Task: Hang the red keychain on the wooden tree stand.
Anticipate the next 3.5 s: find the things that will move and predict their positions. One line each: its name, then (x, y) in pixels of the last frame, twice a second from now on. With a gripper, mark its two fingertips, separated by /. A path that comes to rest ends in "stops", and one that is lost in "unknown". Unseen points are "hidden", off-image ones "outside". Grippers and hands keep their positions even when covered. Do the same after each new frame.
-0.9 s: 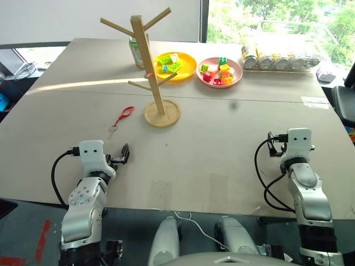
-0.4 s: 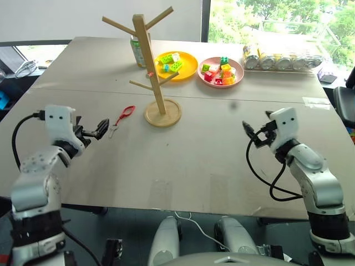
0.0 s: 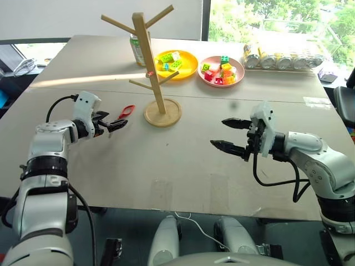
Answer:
red keychain: (123, 119) (124, 117) (125, 115) (135, 101) (145, 87) (151, 82) (149, 86) (148, 89)
left gripper: (128, 121)/(109, 114) (130, 120)/(118, 114) (128, 115)/(126, 113) (136, 102)/(133, 100) (143, 89)/(140, 87) (148, 82)/(145, 80) (148, 87)/(144, 85) (149, 91)/(145, 89)
right gripper: (210, 141)/(221, 121) (206, 144)/(217, 123) (206, 141)/(217, 121) (206, 133)/(220, 111) (206, 124)/(222, 102) (207, 117)/(225, 95) stops

